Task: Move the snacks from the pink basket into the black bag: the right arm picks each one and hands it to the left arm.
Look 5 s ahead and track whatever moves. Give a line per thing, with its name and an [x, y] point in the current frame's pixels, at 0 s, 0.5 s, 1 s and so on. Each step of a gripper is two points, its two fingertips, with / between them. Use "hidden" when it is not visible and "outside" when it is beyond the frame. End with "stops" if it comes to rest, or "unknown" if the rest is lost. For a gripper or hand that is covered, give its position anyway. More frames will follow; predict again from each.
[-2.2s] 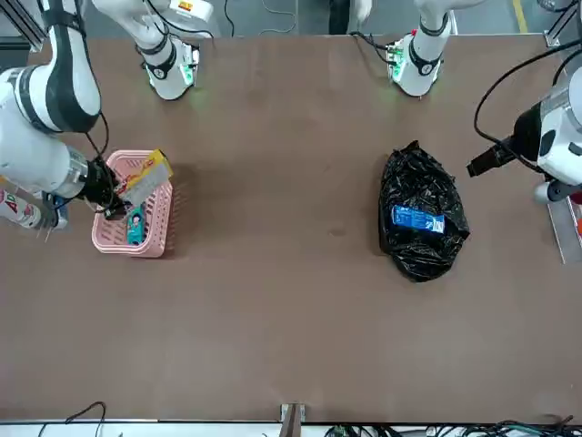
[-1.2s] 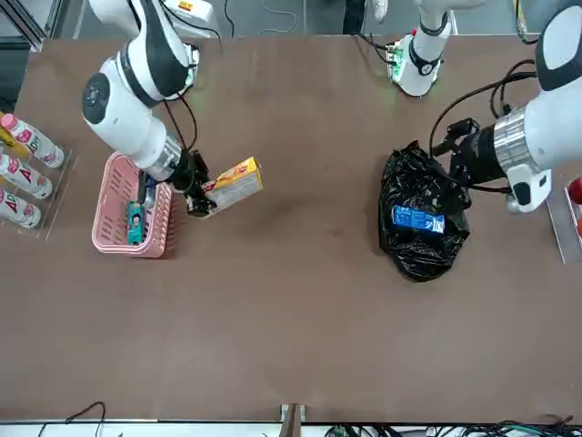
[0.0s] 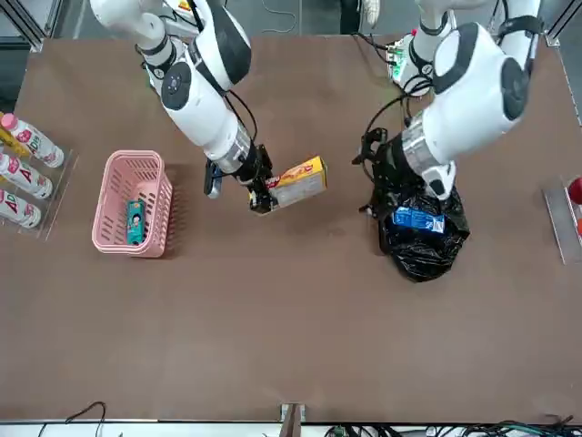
yellow snack box: [295, 185] [300, 185] [306, 186] [310, 184] [309, 185] [311, 185] [313, 185] [346, 174] [423, 184] [429, 187] [431, 192]
left gripper: [276, 204]/[270, 184] [281, 205]/[276, 184] [286, 205]/[281, 184] [291, 203]/[286, 182] [291, 204]/[286, 183] [292, 205]/[288, 182] [295, 208]/[290, 176] [287, 214]/[285, 171] [261, 218]/[247, 193] [219, 216]/[214, 196] [184, 213]/[184, 196]
right gripper: [362, 210]/[354, 162] [354, 199]/[346, 153] [346, 188]/[338, 143] [339, 184]/[331, 139] [331, 188]/[324, 152] [327, 187]/[328, 159] [332, 186]/[334, 159] [371, 178]/[373, 156] [443, 191]/[449, 170] [446, 197]/[452, 179] [447, 205]/[453, 188]

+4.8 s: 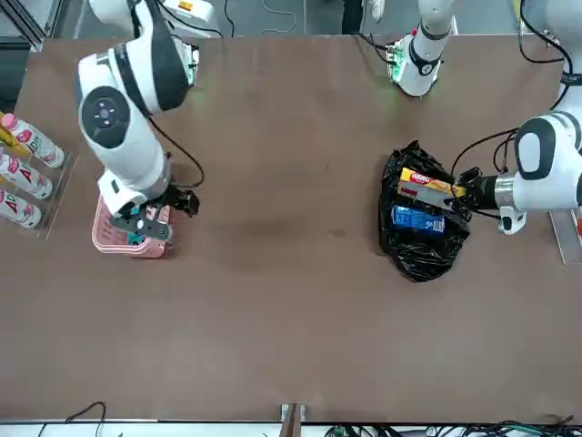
yellow snack box: [432, 189] [430, 197] [428, 204] [427, 209] stops
left gripper: [194, 215]/[194, 198] [169, 211]/[169, 193] [145, 207]/[145, 189] [131, 206]/[131, 188] [134, 208]/[135, 190] [136, 210]/[139, 192] [138, 217]/[141, 198] [139, 225]/[142, 205] [141, 228]/[144, 207] stops
right gripper: [447, 201]/[454, 184] [447, 211]/[453, 193] [447, 221]/[452, 202] [448, 228]/[452, 209] [451, 232]/[456, 212] [453, 235]/[459, 215] [464, 221]/[467, 201] [476, 191]/[476, 170] [477, 171]/[475, 147] [478, 167]/[477, 143] [474, 165]/[472, 141]

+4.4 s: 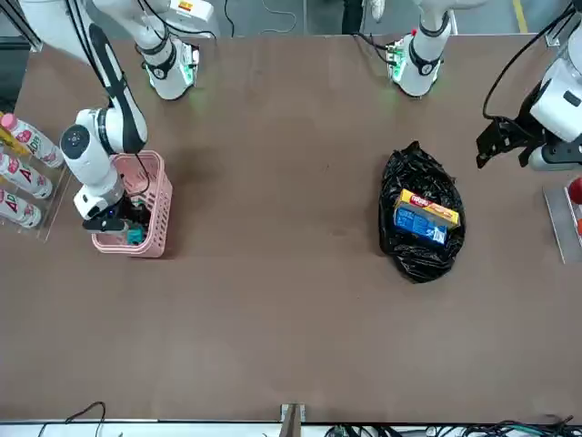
right gripper: [479, 168]/[477, 143] [475, 166]/[473, 142] [471, 164]/[469, 140] [467, 162]/[465, 139] [470, 159]/[469, 137] [474, 156]/[473, 136] stops

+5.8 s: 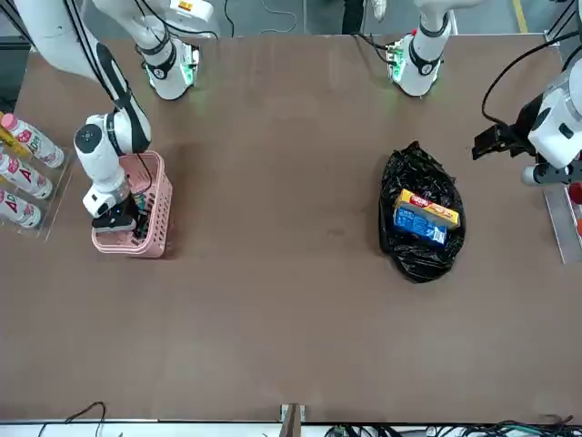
teal snack box: [137, 214] [133, 208] [129, 200] [125, 192] [126, 182] [132, 178] [146, 174] [173, 170] [202, 172] [229, 175] [250, 177]
left gripper: [139, 238]/[144, 218] [135, 230]/[139, 212] [131, 223]/[135, 205] [126, 215]/[131, 198] [128, 208]/[133, 192] [134, 205]/[136, 189] [148, 201]/[147, 187] [172, 199]/[172, 188] [193, 203]/[200, 192] [212, 213]/[225, 197] [229, 218]/[245, 199]
right gripper: [474, 159]/[475, 139] [478, 158]/[480, 137] [480, 158]/[482, 137] [481, 158]/[484, 137] [481, 157]/[484, 137] [462, 163]/[460, 149] [433, 172]/[429, 162] [390, 188]/[386, 178] [336, 185]/[332, 175] [298, 162]/[295, 147] [279, 145]/[277, 128]

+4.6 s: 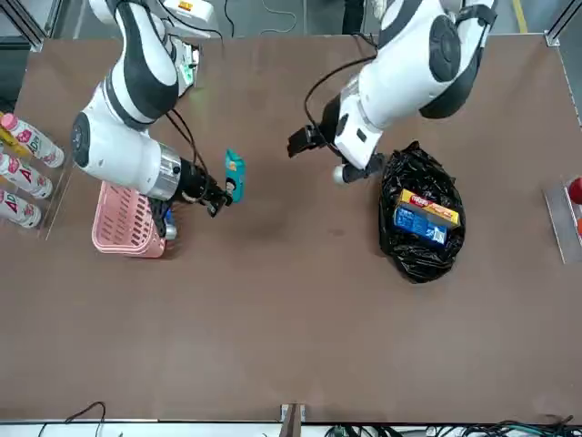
teal snack box: [235, 176] [254, 177] [263, 175] [266, 175] [265, 174] [265, 175] [267, 175] [280, 176] [296, 178] [352, 180] [413, 179]
left gripper: [216, 215]/[230, 198] [232, 219]/[249, 199] [239, 217]/[257, 197] [241, 217]/[259, 197] [241, 217]/[260, 197] [242, 217]/[260, 197] [243, 217]/[262, 197] [245, 220]/[263, 203] [249, 223]/[263, 210] [241, 225]/[253, 215] [219, 225]/[226, 216]
right gripper: [291, 157]/[288, 140] [277, 142]/[274, 125] [267, 154]/[264, 139] [266, 164]/[263, 150] [265, 165]/[261, 152] [262, 166]/[257, 154] [266, 167]/[259, 157] [280, 168]/[274, 157] [297, 168]/[292, 157] [357, 173]/[353, 163] [419, 175]/[416, 166]

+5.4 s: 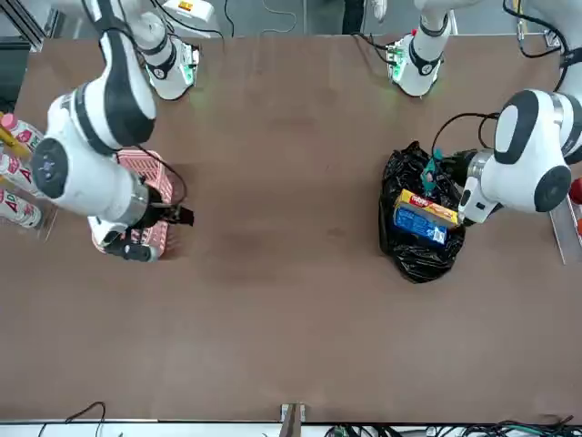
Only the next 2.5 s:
teal snack box: [432, 173] [431, 179] [435, 187] [441, 196] stops
left gripper: [192, 225]/[193, 214] [147, 218]/[147, 207] [125, 201]/[125, 189] [108, 182]/[108, 168] [97, 178]/[97, 163] [78, 178]/[77, 163]
right gripper: [437, 169]/[436, 160] [435, 183]/[435, 173] [438, 198]/[438, 186] [442, 214]/[441, 199] [454, 226]/[454, 214] [470, 209]/[470, 195]

